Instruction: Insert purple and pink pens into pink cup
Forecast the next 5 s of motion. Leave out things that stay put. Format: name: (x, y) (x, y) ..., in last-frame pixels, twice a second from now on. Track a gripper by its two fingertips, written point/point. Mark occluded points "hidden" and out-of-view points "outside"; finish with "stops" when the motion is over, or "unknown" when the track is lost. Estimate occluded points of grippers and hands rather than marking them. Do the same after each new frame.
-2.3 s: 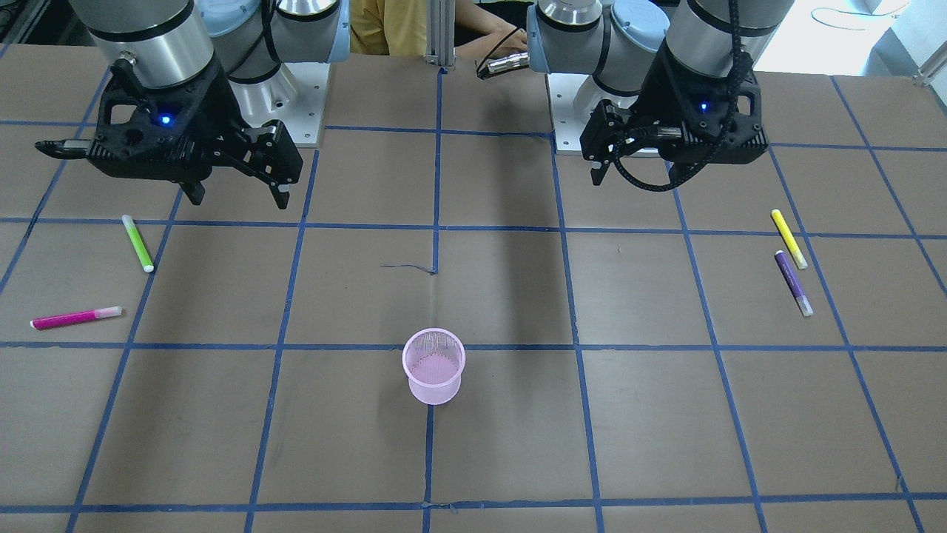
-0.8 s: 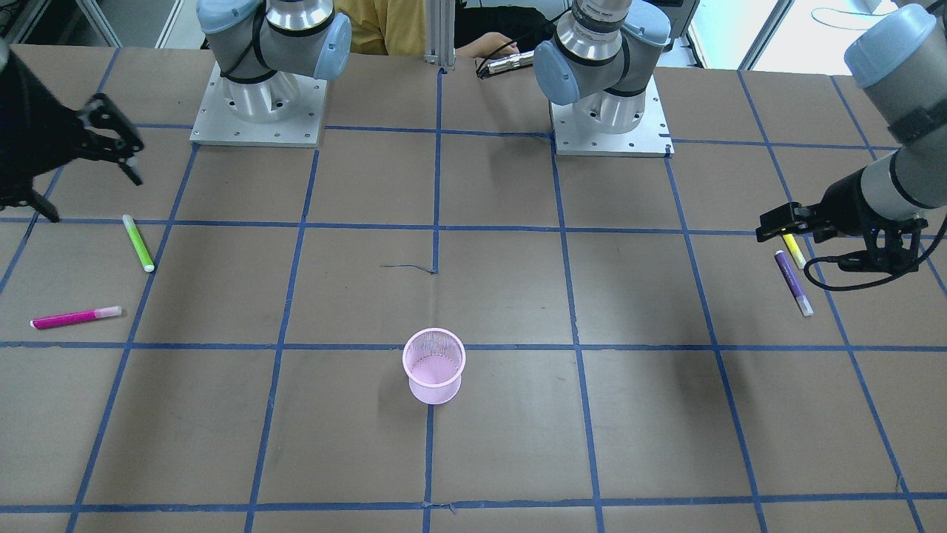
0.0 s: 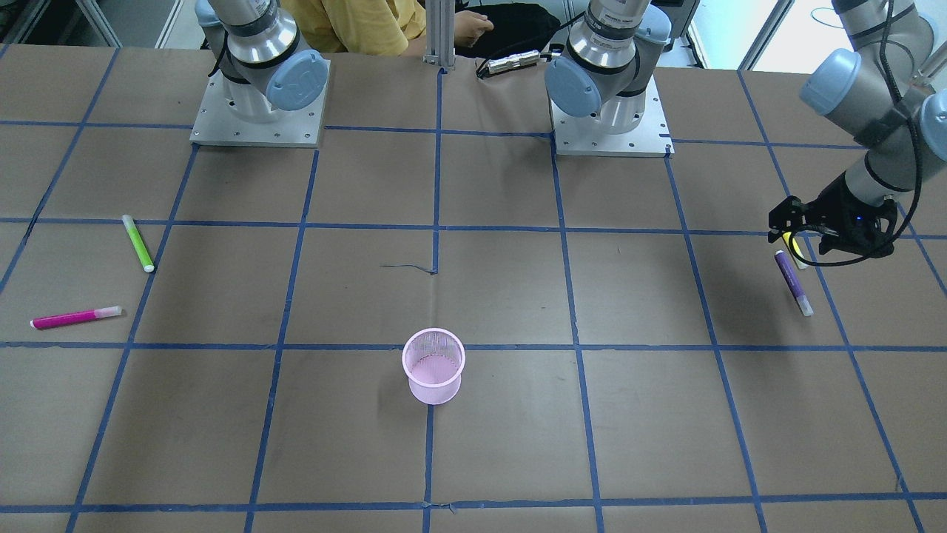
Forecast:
pink pen: (77, 317) (77, 317) (77, 317) (77, 317) (77, 317) (98, 309) (134, 297) (169, 285) (263, 294) (367, 308) (393, 331)
robot's left gripper: (816, 250)/(769, 240) (806, 249)/(763, 238) (839, 272)/(794, 262) (817, 277)/(778, 267) (794, 268)/(758, 260) (791, 267)/(757, 259) (783, 268)/(756, 262) (783, 271)/(761, 266) (782, 271)/(768, 269) (779, 271)/(772, 270) (794, 270)/(786, 268)
robot's right gripper: outside (3, 261)/outside (40, 287)/(20, 329) (56, 296)/(39, 335) (63, 305)/(52, 330) (56, 313)/(53, 322) (20, 297)/(14, 306) (110, 268)/(105, 279) (266, 278)/(263, 288) (357, 293)/(355, 303) (389, 308)/(388, 318)

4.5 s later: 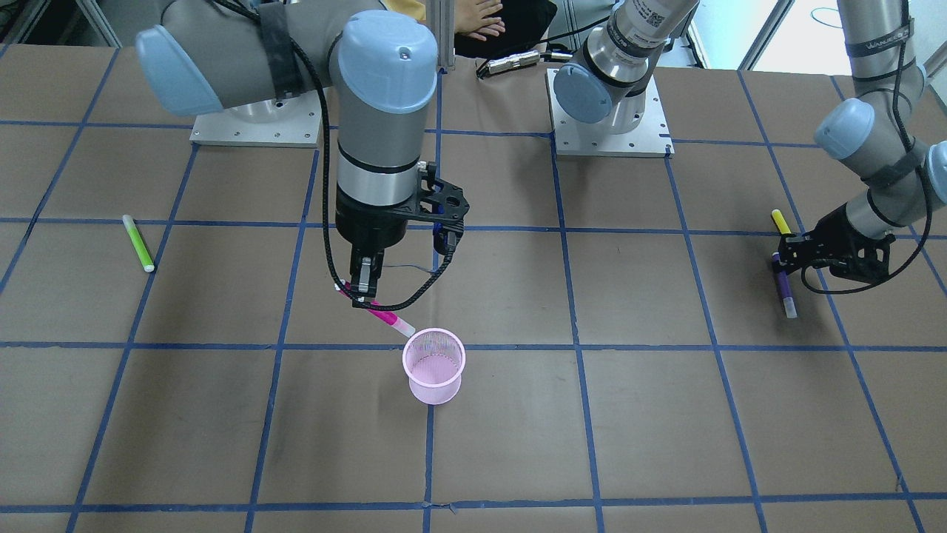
pink pen: (376, 309) (395, 333) (414, 356) (427, 371) (427, 363) stops
purple pen: (784, 286) (783, 272) (781, 258) (771, 248) (736, 253) (665, 260) (570, 269) (485, 279) (466, 300) (448, 321) (437, 336)
robot's left gripper: (780, 271)/(773, 270) (794, 269)/(787, 268) (794, 247)/(787, 245) (769, 227)/(762, 224) (735, 225)/(729, 222) (655, 235)/(650, 235) (534, 226)/(528, 226) (480, 258)/(476, 260) (451, 301)/(448, 306) (437, 309)/(433, 313) (432, 305)/(428, 310)
robot's right gripper: (361, 294)/(359, 304) (391, 310)/(390, 320) (407, 320)/(407, 331) (407, 309)/(406, 351) (317, 292)/(286, 351) (252, 231)/(181, 275) (259, 202)/(176, 211) (272, 200)/(190, 195) (289, 199)/(210, 199) (299, 195)/(220, 200) (299, 194)/(221, 200)

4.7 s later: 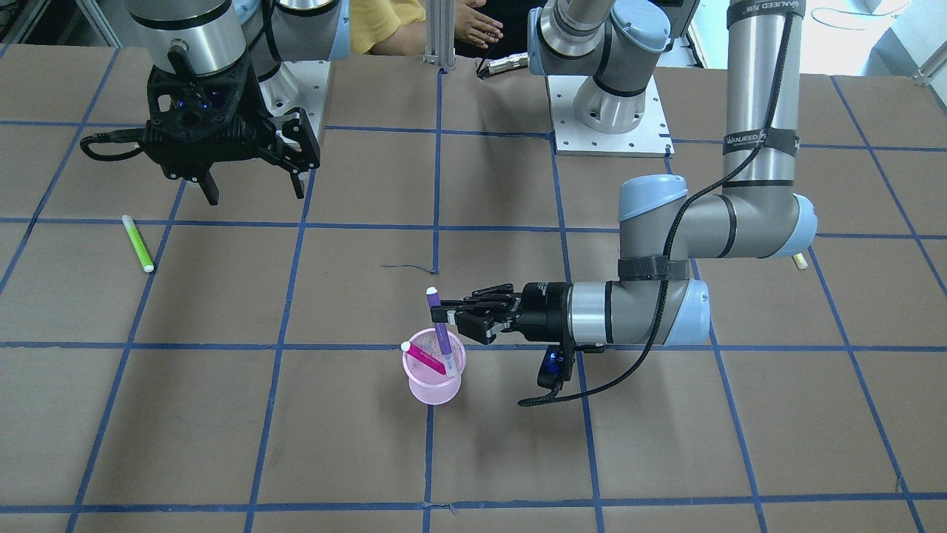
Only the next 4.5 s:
purple pen: (441, 329) (435, 341) (429, 352) (425, 361) stops
robot's left gripper: (436, 308)/(432, 313) (431, 304)/(427, 308) (432, 302)/(423, 310) (448, 295)/(427, 315) (536, 278)/(496, 290) (663, 231)/(601, 235) (677, 190)/(606, 193) (669, 183)/(598, 183) stops

